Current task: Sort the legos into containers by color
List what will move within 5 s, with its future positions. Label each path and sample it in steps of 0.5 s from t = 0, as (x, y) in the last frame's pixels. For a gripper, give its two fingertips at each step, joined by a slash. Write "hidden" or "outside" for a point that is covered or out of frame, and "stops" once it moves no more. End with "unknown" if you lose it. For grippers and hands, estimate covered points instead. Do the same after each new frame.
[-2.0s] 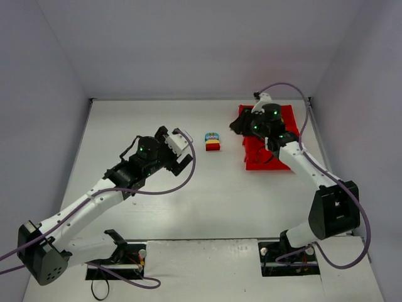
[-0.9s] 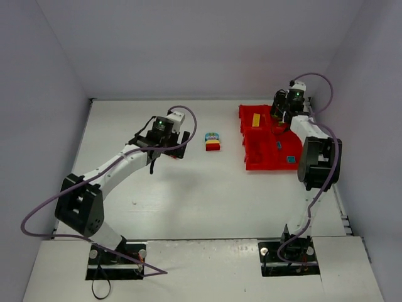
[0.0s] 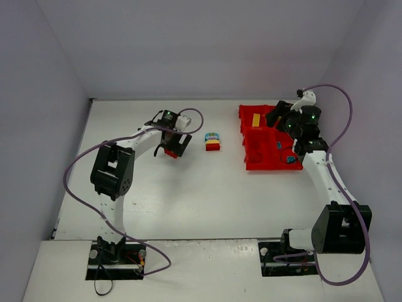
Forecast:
teal rectangular lego: hidden hidden hidden (187, 147) (187, 150) (187, 149) (223, 136) (266, 133) (282, 148) hidden (283, 148)
robot's left gripper: (166, 146)/(180, 154) (169, 148)/(178, 153) (173, 138)/(181, 146) (177, 139)/(184, 151) (178, 145)/(184, 158) (178, 144)/(184, 157) (181, 147)/(187, 159) stops
robot's right gripper: (267, 116)/(280, 119) (263, 119)/(275, 122) (234, 130)/(246, 130) (204, 146)/(213, 143) (187, 152)/(195, 148) (186, 151)/(189, 150) (220, 133)/(223, 132) (275, 135)/(280, 137) (282, 147)/(293, 151) (241, 127)/(252, 129) (192, 145)/(201, 144)

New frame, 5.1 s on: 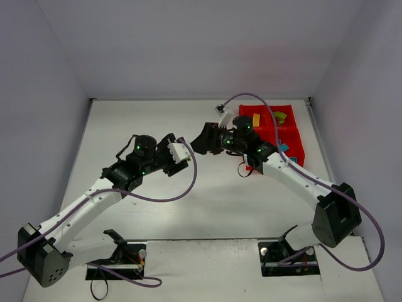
long lime green lego: (186, 154) (185, 153) (185, 153) hidden hidden hidden (219, 128) (272, 102) (280, 118) stops
robot's right gripper: (189, 147)/(198, 147) (183, 152)/(190, 151) (182, 154)/(185, 154) (183, 154)/(186, 154) (183, 153)/(186, 153) (184, 154)/(187, 153) (214, 132)/(217, 132) (270, 103)/(275, 103) (274, 117)/(282, 118) (265, 109)/(277, 110) (203, 137)/(213, 135)

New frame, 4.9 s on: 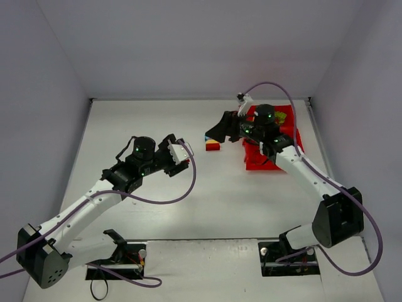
long red lego: (185, 155) (185, 155) (187, 154) (207, 142) hidden (257, 151) stops
robot's left gripper: (180, 147)/(186, 160) (181, 147)/(187, 160) (181, 147)/(187, 160) (179, 145)/(188, 161) (173, 138)/(187, 153) (182, 137)/(199, 143) (200, 141)/(217, 143) (202, 146)/(219, 147) (203, 147)/(219, 147) (199, 149)/(210, 149) (187, 147)/(205, 149)
robot's right gripper: (206, 135)/(216, 132) (182, 153)/(190, 149) (181, 157)/(183, 156) (202, 146)/(206, 145) (253, 137)/(259, 137) (253, 146)/(268, 147) (254, 137)/(269, 139) (251, 140)/(267, 141) stops

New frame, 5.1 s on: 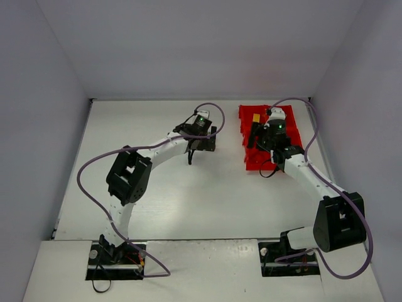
rounded teal printed lego: hidden hidden hidden hidden (203, 130) (203, 138) (202, 148) (203, 148) (233, 144) (277, 138) (287, 148)
robot's left gripper: (192, 145)/(209, 147) (202, 139)/(220, 138) (199, 145)/(216, 144) (198, 146)/(209, 146) (190, 136)/(200, 143) (191, 138)/(198, 150) (192, 145)/(197, 158) stops
robot's right gripper: (250, 141)/(265, 142) (250, 140)/(266, 142) (250, 140)/(266, 142) (250, 141)/(265, 143) (234, 145)/(246, 145) (218, 147)/(227, 144) (206, 150)/(213, 146) (204, 150)/(206, 149) (226, 139)/(228, 138) (272, 136)/(277, 138) (285, 145)/(296, 149)

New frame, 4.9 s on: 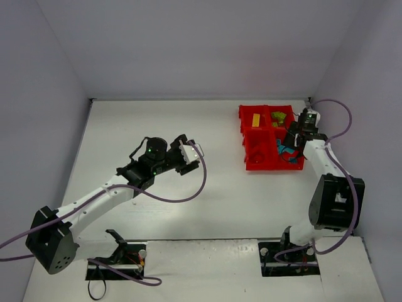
curved yellow lego: hidden hidden hidden hidden hidden hidden hidden (222, 133) (247, 115) (253, 112) (250, 114)
robot's right gripper: (287, 145)/(295, 148) (269, 129)/(283, 134) (208, 145)/(216, 143) (193, 156)/(199, 153) (195, 153)/(197, 153) (195, 153)/(197, 152) (196, 153)/(198, 152) (222, 137)/(225, 137) (254, 107)/(258, 107) (250, 116)/(260, 116) (237, 115)/(249, 114)

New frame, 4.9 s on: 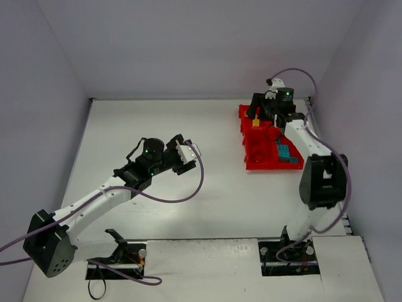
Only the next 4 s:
red lego block: hidden hidden hidden (195, 145) (234, 137) (255, 148) (258, 153) stops
robot's left gripper: (188, 146)/(193, 158) (188, 144)/(194, 157) (188, 144)/(194, 157) (188, 143)/(194, 156) (179, 136)/(193, 151) (154, 127)/(175, 130) (122, 137)/(143, 133) (108, 143)/(129, 138) (105, 162)/(126, 159)
robot's right gripper: (247, 114)/(259, 114) (198, 145)/(207, 139) (184, 152)/(192, 147) (188, 152)/(190, 150) (244, 132)/(249, 132) (253, 141)/(270, 142) (265, 121)/(289, 124) (294, 134)/(321, 139) (288, 154)/(313, 158)

